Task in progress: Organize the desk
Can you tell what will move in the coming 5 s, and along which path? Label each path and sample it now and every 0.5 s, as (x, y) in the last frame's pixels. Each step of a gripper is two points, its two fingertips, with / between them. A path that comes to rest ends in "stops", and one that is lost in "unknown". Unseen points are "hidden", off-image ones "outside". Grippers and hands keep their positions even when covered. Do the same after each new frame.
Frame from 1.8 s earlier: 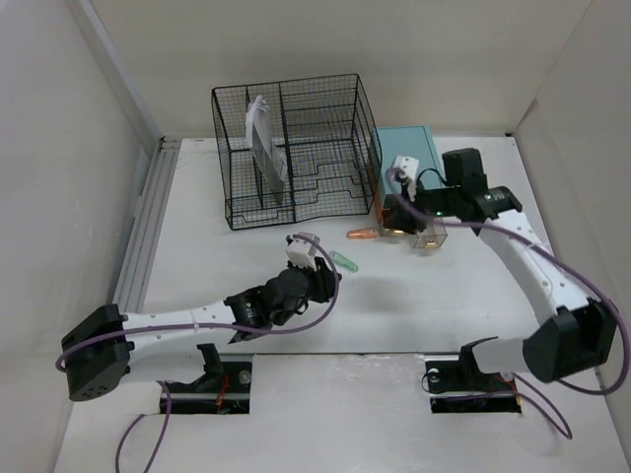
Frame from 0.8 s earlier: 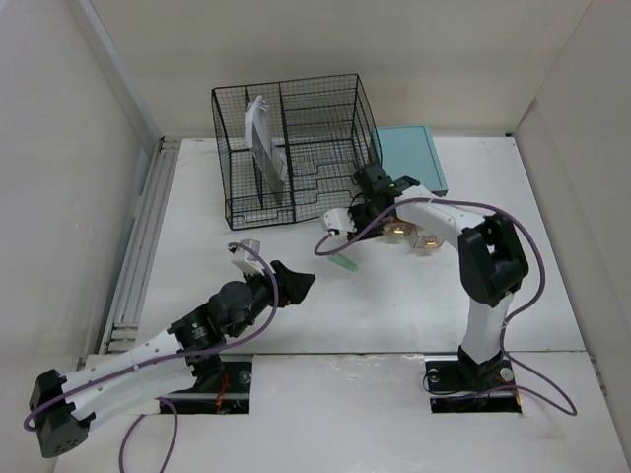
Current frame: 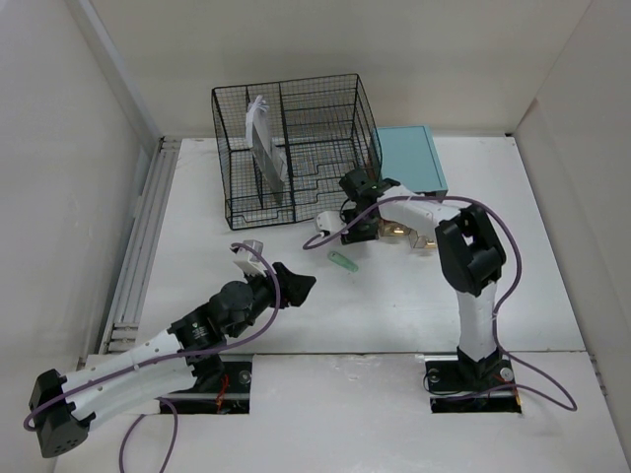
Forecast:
orange highlighter: hidden hidden (365, 246) (404, 217) hidden (429, 228) hidden hidden hidden hidden hidden
robot's left gripper: (292, 275)/(313, 277) (292, 275)/(313, 277) (292, 275)/(312, 277) (296, 277)/(318, 280) (307, 279)/(327, 282) (307, 283)/(329, 286) (323, 271)/(326, 271) (292, 275)/(309, 276) stops
robot's right gripper: (365, 240)/(362, 227) (369, 242)/(367, 234) (367, 250)/(364, 243) (382, 216)/(383, 207) (424, 217)/(428, 209) (427, 230)/(435, 211) (383, 239)/(384, 237) (348, 278)/(351, 263) (342, 270)/(347, 255) (333, 271)/(343, 253) (337, 261)/(344, 252)

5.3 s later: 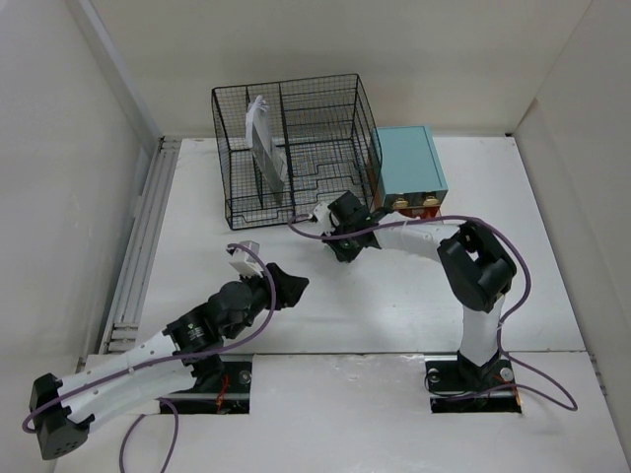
clear drawer with gold handle: (428, 232) (428, 232) (428, 232) (428, 232) (428, 232) (427, 227) hidden hidden hidden (425, 216) (425, 216)
robot's left gripper: (289, 278)/(306, 278) (291, 279)/(309, 279) (298, 280)/(315, 281) (299, 280)/(317, 281) (318, 279)/(320, 280) (364, 262)/(366, 263) (348, 261)/(362, 266) (330, 267)/(345, 272) (328, 270)/(342, 274) (361, 270)/(363, 270) (391, 253)/(393, 253)
robot's right gripper: (340, 257)/(342, 256) (407, 196)/(409, 193) (434, 215)/(437, 212) (430, 227)/(438, 219) (428, 235)/(428, 235) (433, 250)/(433, 250) (432, 237)/(432, 237) (428, 231)/(428, 231) (433, 221)/(433, 221) (434, 212)/(457, 184) (455, 182)/(455, 182)

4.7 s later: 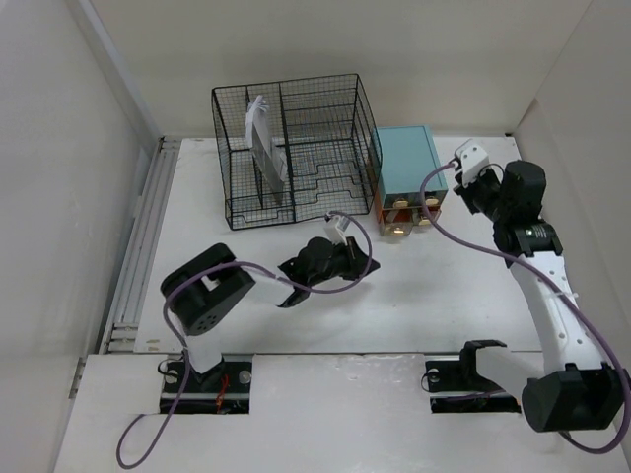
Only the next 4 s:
robot's left gripper: (378, 263)/(380, 263) (398, 242)/(399, 242) (400, 230)/(402, 229) (389, 224)/(391, 224) (378, 250)/(387, 249) (350, 270)/(371, 273) (321, 271)/(343, 274) (313, 275)/(341, 280) (303, 230)/(339, 241)
robot's right gripper: (461, 180)/(461, 180) (452, 185)/(452, 185) (453, 197)/(453, 197) (449, 206)/(449, 206) (434, 223)/(434, 223) (426, 231)/(426, 231) (422, 219)/(422, 219) (415, 223)/(415, 223) (443, 199)/(474, 178)

